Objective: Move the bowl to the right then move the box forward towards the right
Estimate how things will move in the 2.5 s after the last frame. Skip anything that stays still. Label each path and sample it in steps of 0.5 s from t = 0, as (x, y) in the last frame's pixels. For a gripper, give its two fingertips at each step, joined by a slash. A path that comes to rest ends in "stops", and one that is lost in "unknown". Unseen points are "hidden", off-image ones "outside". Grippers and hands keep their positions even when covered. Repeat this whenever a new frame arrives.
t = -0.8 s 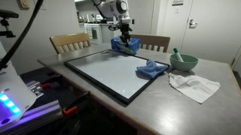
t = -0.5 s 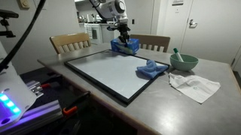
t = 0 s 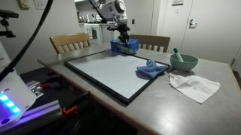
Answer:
blue tissue box: (125, 46) (126, 46) (128, 47) (130, 48) stops
gripper: (126, 47)/(126, 47) (127, 47)/(127, 47) (129, 49)/(129, 48) (129, 49)/(131, 48) (127, 44)/(131, 42) (121, 33)/(124, 31)

